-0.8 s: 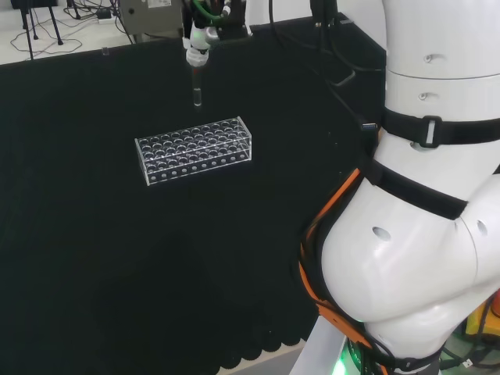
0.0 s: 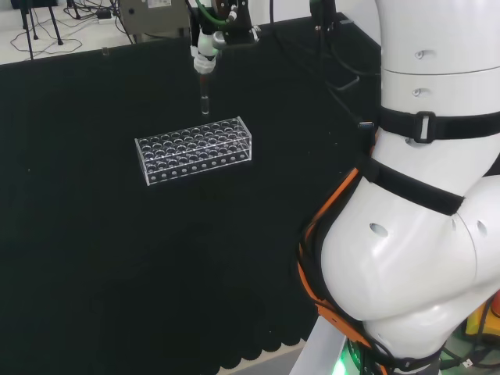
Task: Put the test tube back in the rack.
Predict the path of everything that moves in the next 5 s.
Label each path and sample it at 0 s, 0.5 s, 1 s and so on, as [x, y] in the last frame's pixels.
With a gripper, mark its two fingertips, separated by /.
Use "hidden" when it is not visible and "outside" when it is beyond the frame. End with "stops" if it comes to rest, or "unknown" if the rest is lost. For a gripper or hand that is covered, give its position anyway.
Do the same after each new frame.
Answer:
clear glass test tube: [205, 90] [202, 96] [203, 102] [204, 104] [204, 105] [204, 108] [205, 110] [204, 114] [205, 117] [205, 119] [205, 121]
robot gripper: [205, 70]/[202, 64] [202, 76]/[199, 70] [202, 81]/[200, 76] [203, 84]/[201, 79] [203, 86]/[201, 80] [204, 88]/[201, 83] [204, 91]/[201, 85] [203, 94]/[200, 89] [203, 98]/[201, 93] [204, 105]/[201, 99] [204, 111]/[202, 105]

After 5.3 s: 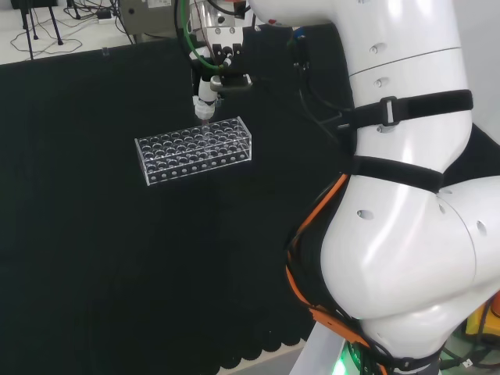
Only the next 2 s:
robot gripper: [205, 115]/[202, 109] [201, 107]/[198, 100] [197, 99]/[194, 92] [193, 83]/[189, 72] [192, 58]/[191, 42]

